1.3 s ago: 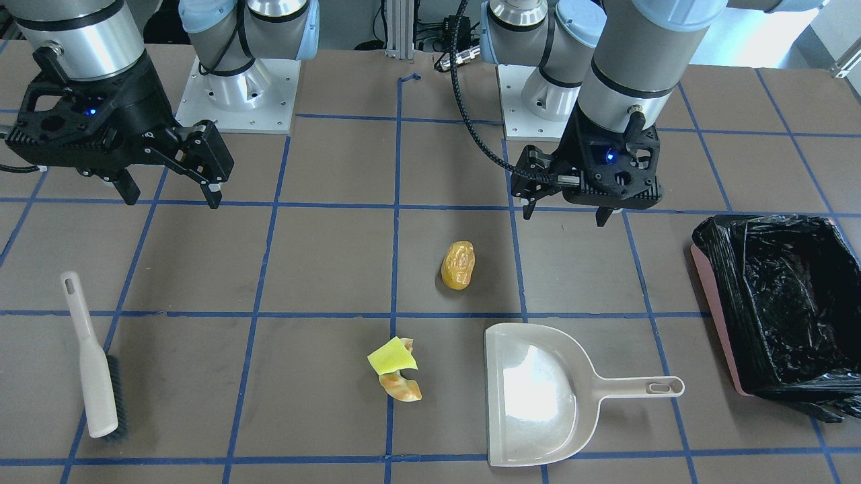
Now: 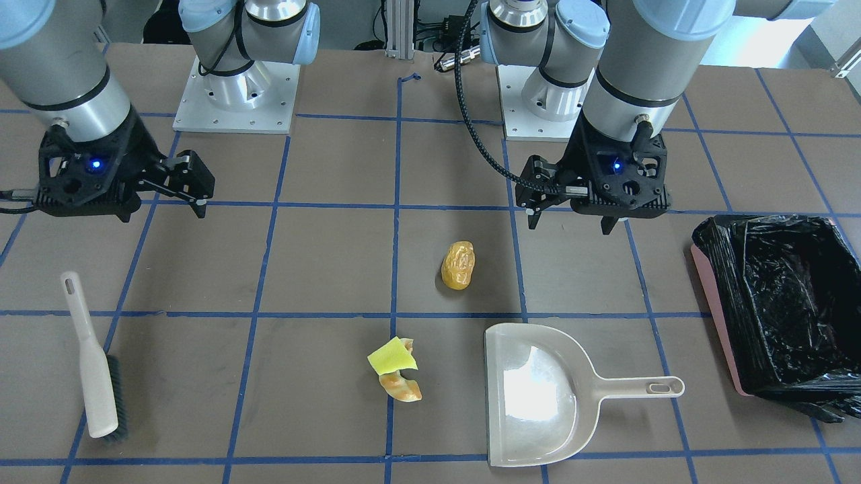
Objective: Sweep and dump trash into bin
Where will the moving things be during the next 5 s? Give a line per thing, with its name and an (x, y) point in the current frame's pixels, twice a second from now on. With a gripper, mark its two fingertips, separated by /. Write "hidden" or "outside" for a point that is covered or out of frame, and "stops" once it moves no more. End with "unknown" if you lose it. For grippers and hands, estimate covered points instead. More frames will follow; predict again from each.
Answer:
white hand brush: (94, 360) (94, 360) (94, 360) (94, 360) (91, 362) (87, 363) (84, 364) (174, 359) (244, 356) (303, 355) (361, 353)
beige dustpan: (562, 393) (562, 393) (562, 393) (562, 393) (562, 393) (562, 393) (562, 393) (562, 403) (550, 404) (534, 401) (517, 399)
yellow-green sponge: (391, 356) (391, 356) (391, 356) (391, 356) (391, 356) (391, 356) (391, 356) (391, 356) (398, 358) (407, 361) (416, 364)
robot's left gripper: (600, 232)/(533, 229) (601, 242)/(552, 269) (622, 270)/(616, 321) (632, 315)/(652, 370) (628, 346)/(654, 401) (635, 352)/(659, 405) (633, 356)/(651, 407) (635, 373)/(646, 402) (641, 381)/(648, 401) (604, 382)/(608, 402) (594, 387)/(597, 406)
robot's right gripper: (195, 214)/(126, 218) (100, 237)/(32, 253) (77, 279)/(15, 306) (98, 279)/(44, 302) (94, 282)/(50, 300) (79, 289)/(62, 295) (93, 278)/(74, 282) (210, 272)/(193, 269) (317, 283)/(302, 279) (354, 289)/(340, 285) (392, 277)/(378, 275)

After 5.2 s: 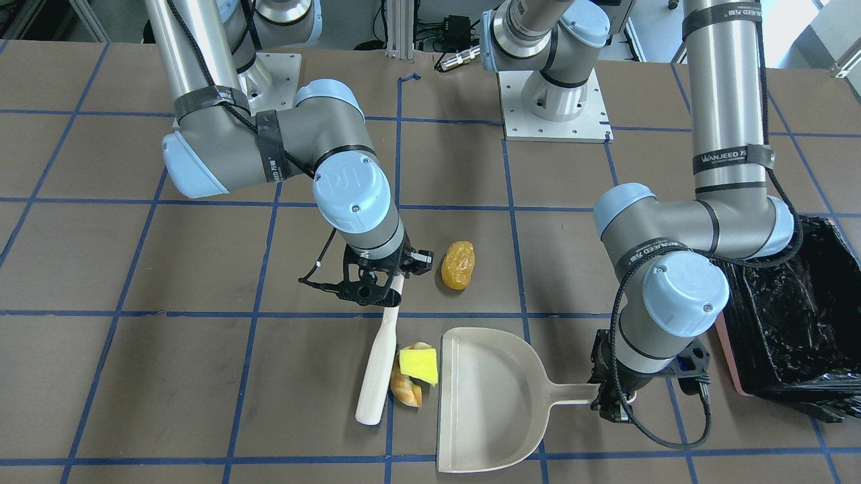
white hand brush: (379, 352) (381, 332) (383, 312) (389, 291) (411, 268) (432, 245) (473, 246) (485, 272) (353, 310) (227, 346) (162, 352)
beige dustpan: (513, 398) (516, 392) (519, 385) (524, 372) (531, 335) (539, 298) (541, 289) (539, 291) (559, 300) (585, 307) (674, 292)
golden-brown potato: (459, 265) (459, 265) (459, 265) (459, 265) (459, 265) (459, 265) (494, 294) (531, 320) (555, 333) (586, 342) (682, 323)
yellow-green sponge: (418, 364) (460, 368) (501, 371) (535, 366) (541, 331) (547, 295) (550, 284) (548, 281) (568, 287) (593, 290) (687, 274)
curved croissant piece: (408, 378) (443, 377) (478, 376) (507, 367) (514, 331) (520, 296) (526, 284) (523, 283) (538, 291) (561, 297) (653, 281)
robot's left gripper: (593, 388)/(596, 408) (590, 389)/(593, 408) (590, 389)/(593, 409) (620, 383)/(619, 403) (624, 334)/(623, 351) (617, 297)/(615, 314) (617, 295)/(616, 312) (613, 297)/(612, 313) (595, 303)/(594, 320) (678, 310)/(683, 329) (825, 294)/(835, 314)
robot's right gripper: (407, 272)/(392, 270) (475, 270)/(461, 269) (469, 257)/(454, 256) (423, 199)/(409, 193) (442, 174)/(430, 166) (473, 172)/(462, 165) (507, 175)/(493, 174) (496, 187)/(482, 187) (419, 199)/(403, 198) (259, 252)/(242, 250) (125, 261)/(108, 258)

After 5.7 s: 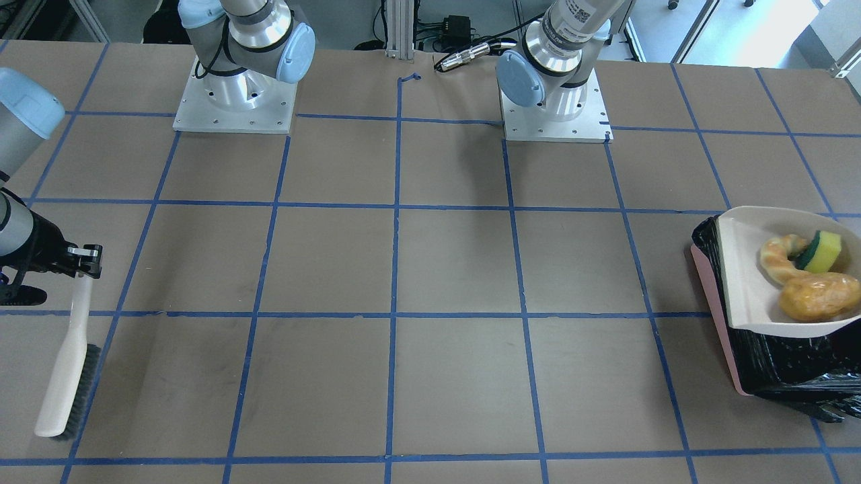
white hand brush: (70, 360) (76, 363) (82, 365) (86, 363) (89, 360) stops
beige dustpan: (800, 272) (823, 299) (845, 326) (848, 334) (846, 336) (811, 337) (748, 336) (681, 349) (617, 387) (595, 399) (581, 404)
golden-brown potato: (819, 296) (790, 290) (761, 285) (752, 280) (748, 276) (747, 274) (747, 274) (747, 274) (747, 274) hidden hidden
yellow-green sponge: (821, 250) hidden hidden hidden (770, 350) (770, 350) (770, 350) (770, 350) hidden hidden hidden
curved croissant piece: (783, 258) (814, 283) (845, 308) (832, 306) (806, 296) (794, 292) (794, 292) (794, 292) hidden hidden hidden
robot's left gripper: outside outside outside outside outside outside outside (783, 337)/(791, 358) (705, 376)/(712, 398) (672, 390)/(678, 411) (661, 390)/(667, 411)
robot's right gripper: (99, 274)/(83, 274) (107, 277)/(91, 278) (111, 280)/(95, 280) (114, 280)/(99, 280) (117, 281)/(99, 281) (111, 286)/(56, 285) (63, 252)/outside (115, 195)/(41, 189) (202, 187)/(128, 180) (222, 184)/(148, 178) (245, 177)/(169, 177)

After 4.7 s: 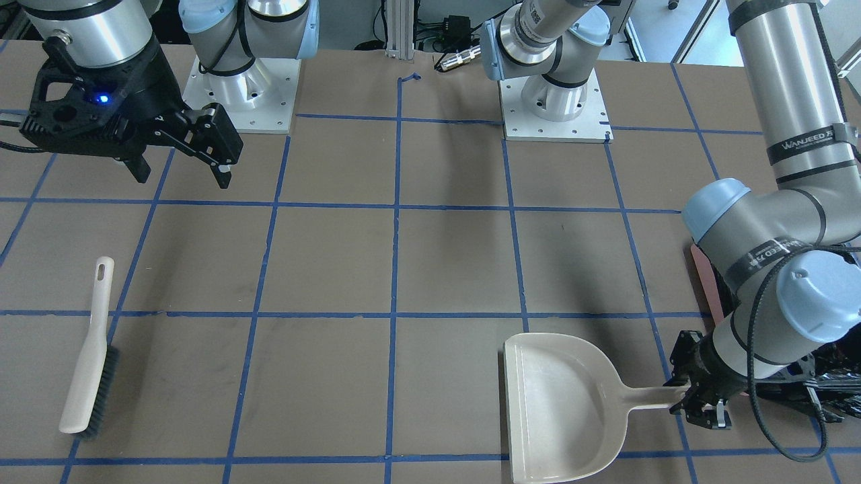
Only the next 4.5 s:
beige dustpan: (585, 405) (577, 403) (570, 401) (563, 396) (557, 390) (552, 385) stops
robot's left gripper: (665, 391)/(671, 412) (658, 389)/(665, 410) (652, 385)/(657, 405) (645, 380)/(649, 400) (639, 378)/(643, 398) (630, 375)/(633, 395) (634, 370)/(637, 398) (669, 369)/(664, 404) (745, 359)/(701, 388) (719, 305)/(657, 322)
robot's right gripper: (232, 181)/(157, 177) (252, 175)/(176, 176) (253, 168)/(176, 170) (252, 167)/(174, 169) (251, 164)/(173, 166) (252, 163)/(174, 166) (253, 164)/(175, 166) (253, 168)/(175, 170) stops

